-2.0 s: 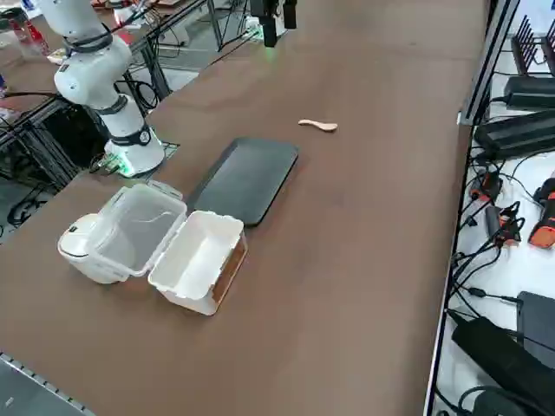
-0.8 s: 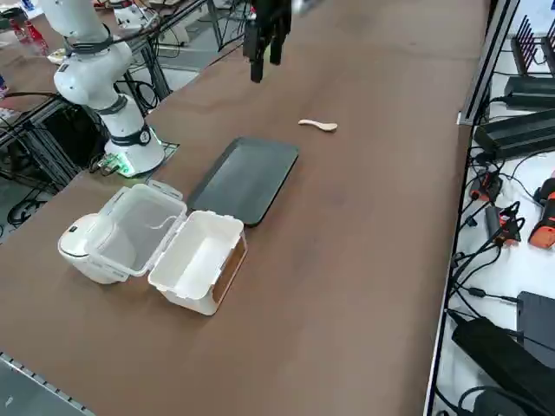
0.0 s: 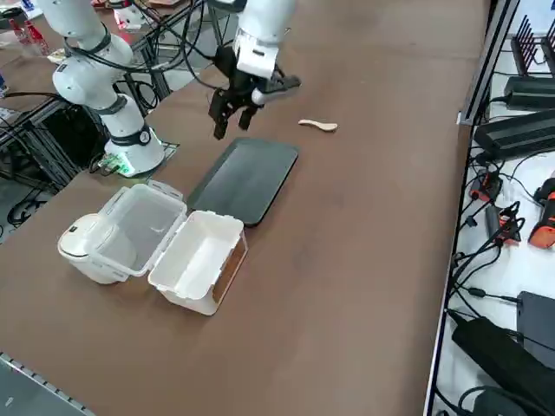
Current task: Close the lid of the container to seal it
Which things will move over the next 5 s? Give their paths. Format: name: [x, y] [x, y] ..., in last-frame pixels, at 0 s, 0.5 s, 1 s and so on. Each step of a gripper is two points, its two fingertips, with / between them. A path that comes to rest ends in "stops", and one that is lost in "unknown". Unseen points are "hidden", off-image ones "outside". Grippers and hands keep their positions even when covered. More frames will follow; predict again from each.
translucent hinged container lid: [139, 228] [139, 228] [139, 228] [139, 228] [139, 228] [139, 228] [139, 228] [139, 228] [149, 229] [163, 230] [177, 231]
gripper: [218, 137]/[244, 128] [217, 163]/[228, 162] [209, 184]/[209, 184] [194, 192]/[194, 192] [182, 190]/[182, 191] [166, 193]/[166, 194] [150, 203]/[150, 204] [148, 210]/[148, 210] [147, 208]/[147, 209] [154, 198]/[154, 198] [167, 188]/[168, 189]

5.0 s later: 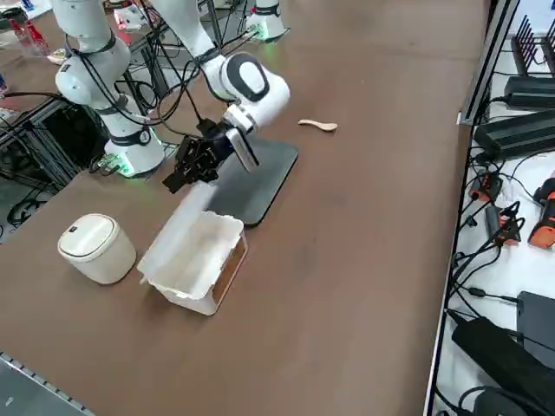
translucent hinged container lid: [177, 231] [187, 241] [193, 246] [193, 246] [193, 247] [194, 248] stops
gripper: [167, 188]/[168, 189] [171, 186]/[172, 186] [173, 198]/[173, 198] [191, 222]/[192, 221] [201, 238]/[201, 238] [203, 238]/[203, 238] [203, 240]/[204, 239] [204, 241]/[204, 241] [204, 244]/[204, 243] [203, 241]/[204, 241] [200, 197]/[200, 197]

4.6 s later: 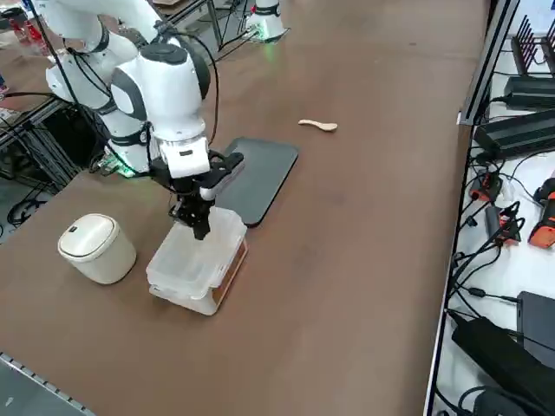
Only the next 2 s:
gripper: [202, 237]/[203, 236] [201, 176]/[201, 175] [212, 106]/[216, 103] [233, 71]/[244, 60] [249, 55]/[270, 35]

